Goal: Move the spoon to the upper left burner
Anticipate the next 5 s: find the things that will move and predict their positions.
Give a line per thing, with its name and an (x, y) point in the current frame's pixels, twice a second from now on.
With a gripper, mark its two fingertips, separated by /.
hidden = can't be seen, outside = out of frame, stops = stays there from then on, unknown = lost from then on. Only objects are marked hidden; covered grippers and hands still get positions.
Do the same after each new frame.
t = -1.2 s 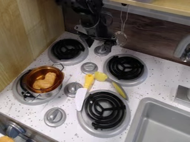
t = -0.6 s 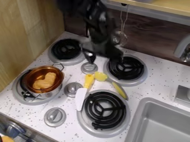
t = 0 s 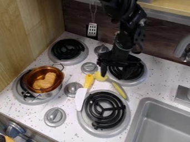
yellow and gray spoon: (112, 83) (112, 83) (112, 83) (113, 83) (113, 83) (113, 83) (116, 82) (114, 71) (105, 65) (95, 60) (86, 53)
black robot gripper: (103, 77)/(125, 79) (107, 82)/(127, 83) (107, 87)/(127, 87) (109, 89)/(128, 90) (111, 90)/(129, 91) (113, 91)/(128, 92) (117, 89)/(127, 89) (115, 79)/(123, 80) (107, 74)/(114, 75) (97, 70)/(105, 70) (86, 63)/(94, 63)

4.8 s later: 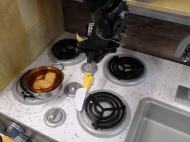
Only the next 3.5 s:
yellow and gray spoon: (88, 53) (81, 54) (77, 52) (75, 53) (75, 55) (72, 56) stops
black robot gripper: (89, 63)/(97, 63) (81, 63)/(89, 64) (76, 60)/(82, 61) (73, 60)/(81, 61) (69, 59)/(83, 61) (65, 59)/(84, 61) (69, 57)/(88, 59) (76, 58)/(97, 60)

